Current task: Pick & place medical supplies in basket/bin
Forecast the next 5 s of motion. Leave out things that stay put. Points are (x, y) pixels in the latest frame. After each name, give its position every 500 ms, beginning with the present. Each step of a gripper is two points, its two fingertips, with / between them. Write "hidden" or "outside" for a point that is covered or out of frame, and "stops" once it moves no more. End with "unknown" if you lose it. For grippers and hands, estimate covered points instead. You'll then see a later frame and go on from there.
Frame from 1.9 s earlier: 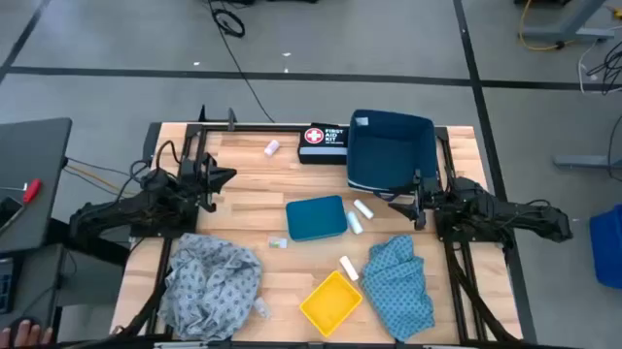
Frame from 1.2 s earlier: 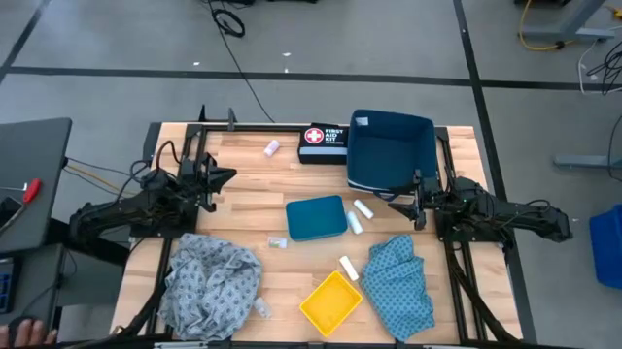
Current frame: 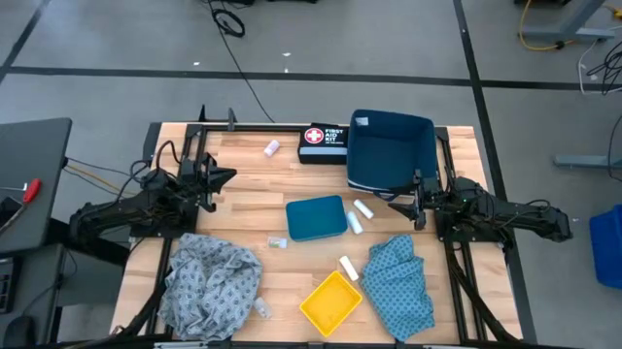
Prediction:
robot's left gripper: (237, 170)/(237, 171) (237, 170)/(237, 171) (237, 170)/(237, 171) (237, 171)/(237, 172) (237, 170)/(237, 171) (240, 172)/(240, 174) (241, 169)/(242, 174) (244, 168)/(247, 179) (244, 167)/(248, 181) (245, 170)/(248, 183) (246, 173)/(249, 187)
robot's right gripper: (388, 204)/(388, 188) (388, 204)/(388, 188) (388, 204)/(388, 188) (388, 203)/(388, 188) (389, 202)/(388, 186) (390, 203)/(389, 186) (390, 202)/(389, 186) (383, 197)/(385, 182) (374, 199)/(375, 182) (355, 216)/(355, 193) (373, 239)/(374, 217)

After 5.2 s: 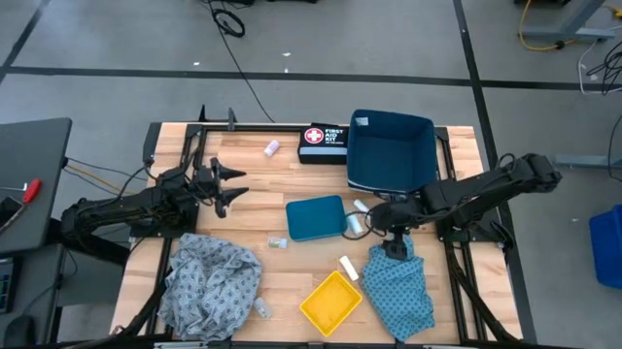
blue patterned cloth: (398, 287) (398, 291) (399, 294) (400, 299) (400, 303) (398, 308) (382, 305) (365, 296) (348, 299) (346, 303) (339, 283)
yellow plastic tray: (330, 303) (330, 303) (330, 303) (330, 303) (330, 303) (330, 303) (322, 296) (316, 294) (302, 295) (299, 295) (296, 291)
white gauze roll: (349, 269) (349, 269) (349, 269) (349, 269) (349, 269) (349, 269) (344, 255) stops
robot's right gripper: (383, 249)/(383, 228) (391, 262)/(390, 242) (388, 270)/(385, 250) (384, 283)/(379, 263) (383, 282)/(381, 277) (381, 281)/(380, 279) (373, 271)/(372, 269) (363, 267)/(363, 264) (349, 281)/(349, 278) (355, 294)/(354, 292) (346, 269)/(345, 266)

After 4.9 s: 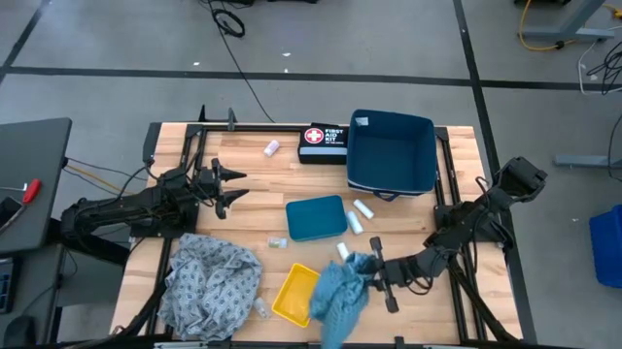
blue patterned cloth: (341, 296) (328, 234) (347, 186) (359, 156) (371, 135) (369, 136) (360, 141) (352, 146) (349, 153) (346, 158) (343, 160)
yellow plastic tray: (299, 295) (284, 275) stops
dark blue fabric basket: (392, 153) (392, 153) (392, 153) (392, 153) (392, 153) (388, 154) (382, 155) (377, 156) (370, 158) (365, 159) (360, 160)
black first aid kit: (324, 143) (324, 143) (324, 143) (324, 143) (324, 143) (322, 144) (318, 144) (314, 145) (309, 145) (305, 145) (301, 145)
robot's right gripper: (349, 281)/(349, 278) (344, 223)/(345, 221) (364, 178)/(367, 177) (379, 145)/(382, 144) (392, 129)/(394, 129) (395, 132)/(397, 131) (378, 133)/(380, 133) (373, 152)/(375, 151) (368, 161)/(377, 157) (358, 154)/(372, 146) (354, 169)/(365, 159)

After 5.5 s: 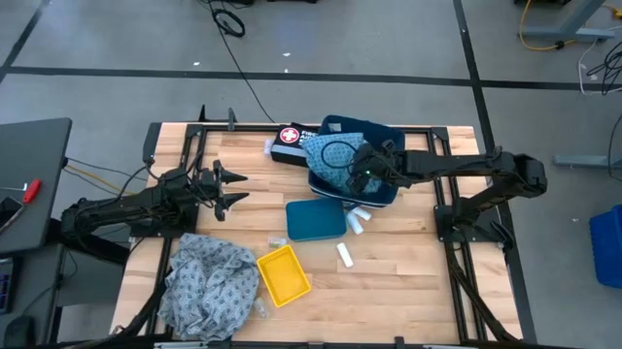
blue patterned cloth: (340, 162) (344, 164) (348, 166) (352, 168) (356, 168) (363, 169) stops
dark blue fabric basket: (356, 161) (356, 161) (358, 161) (363, 163) (367, 163) (375, 165) stops
robot's left gripper: (248, 179)/(249, 193) (248, 178)/(249, 193) (248, 179)/(249, 193) (248, 179)/(249, 193) (248, 179)/(249, 193) (248, 179)/(249, 193) (248, 178)/(249, 192) (248, 177)/(249, 191) (248, 178)/(249, 192) (248, 187)/(247, 202) (249, 202)/(246, 217)
robot's right gripper: (354, 167)/(366, 155) (383, 168)/(397, 158) (401, 173)/(415, 163) (397, 179)/(410, 169) (412, 177)/(426, 167) (409, 171)/(423, 162) (375, 172)/(387, 160) (316, 224)/(318, 203) (343, 247)/(340, 227) (367, 235)/(366, 216) (367, 236)/(366, 218)

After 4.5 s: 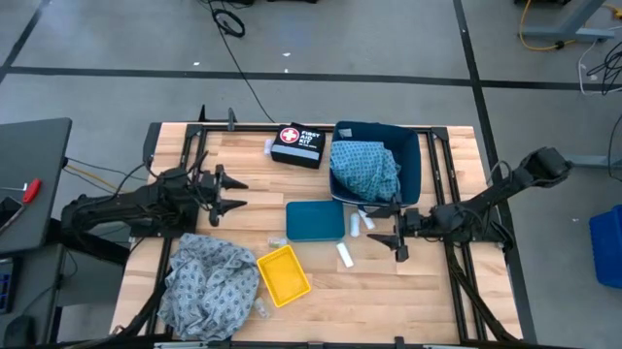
grey patterned cloth: (209, 286) (209, 286) (209, 286) (209, 286) (209, 290) (208, 300) (207, 297) (210, 282) (214, 268) (216, 261) (218, 259)
robot's left gripper: (248, 187)/(247, 202) (249, 202)/(246, 217) (231, 240)/(229, 251) (222, 256)/(223, 269) (224, 277)/(224, 291) (222, 290)/(222, 304) (219, 299)/(218, 315) (221, 290)/(221, 290) (231, 239)/(231, 239) (233, 235)/(234, 237) (233, 224)/(236, 240)

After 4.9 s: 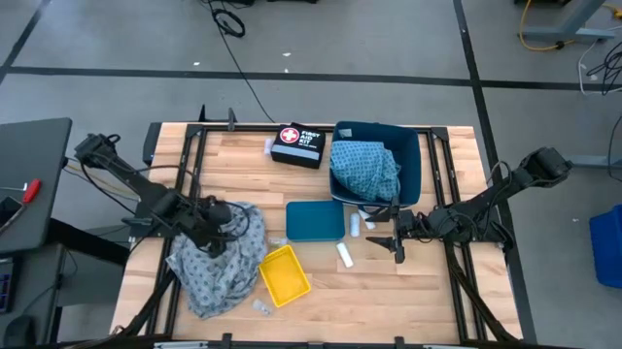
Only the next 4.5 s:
grey patterned cloth: (218, 259) (219, 261) (220, 262) (221, 257) (225, 245) (229, 233) (242, 217) (240, 188) (261, 188) (288, 195)
robot's left gripper: (234, 223)/(237, 238) (237, 236)/(235, 254) (229, 259)/(225, 278) (228, 268)/(226, 288) (237, 255)/(236, 274) (235, 242)/(235, 245) (246, 223)/(247, 225) (238, 187)/(239, 188) (264, 223)/(264, 224) (286, 210)/(286, 212)

